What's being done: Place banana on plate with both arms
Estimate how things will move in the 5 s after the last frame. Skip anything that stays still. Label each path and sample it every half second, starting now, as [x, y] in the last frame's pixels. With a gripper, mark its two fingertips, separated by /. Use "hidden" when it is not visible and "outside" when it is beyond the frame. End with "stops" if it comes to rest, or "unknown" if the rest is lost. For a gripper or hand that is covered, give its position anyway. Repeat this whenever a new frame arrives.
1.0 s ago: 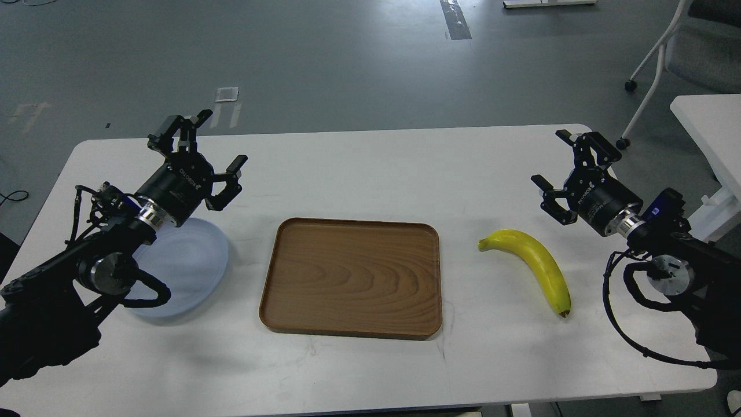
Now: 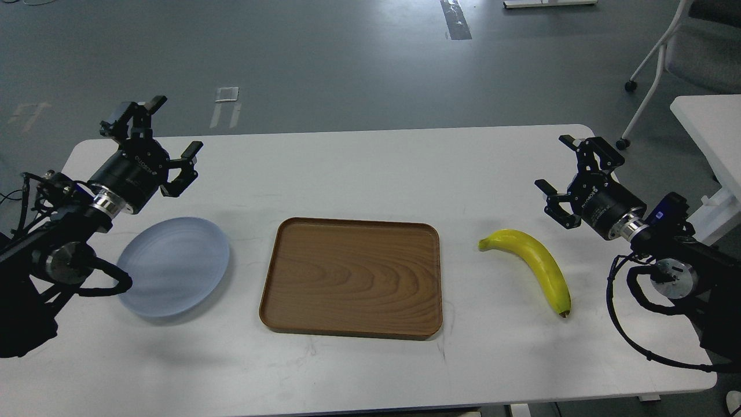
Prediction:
light blue plate: [173, 268] [173, 268] [173, 268] [173, 268] [181, 256] [233, 208] [326, 216] [370, 257] [365, 269] stops
robot's left gripper: [157, 92]/[194, 134] [201, 161]/[176, 173] [152, 242]/[113, 240] [140, 251]/[140, 251] [143, 241]/[143, 241] [171, 157]/[171, 157] [317, 178]/[317, 178] [349, 222]/[349, 222] [350, 231]/[319, 216] [303, 86]/[288, 117] [127, 85]/[162, 130]

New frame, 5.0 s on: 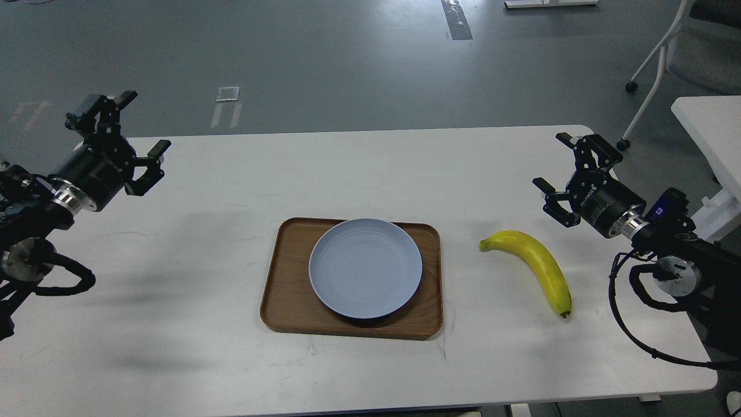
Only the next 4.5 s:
yellow banana: [536, 262] [536, 262] [536, 262] [536, 262] [536, 262] [534, 259] [453, 216] [389, 240] [374, 252] [374, 254]
robot's right gripper: [561, 131]/[538, 173] [531, 79]/[540, 116] [521, 235]/[554, 223] [520, 258]/[553, 243] [519, 268]/[545, 253] [532, 261]/[533, 260] [450, 214]/[453, 212] [371, 245]/[374, 243] [371, 253]/[395, 239] [367, 173]/[401, 176]

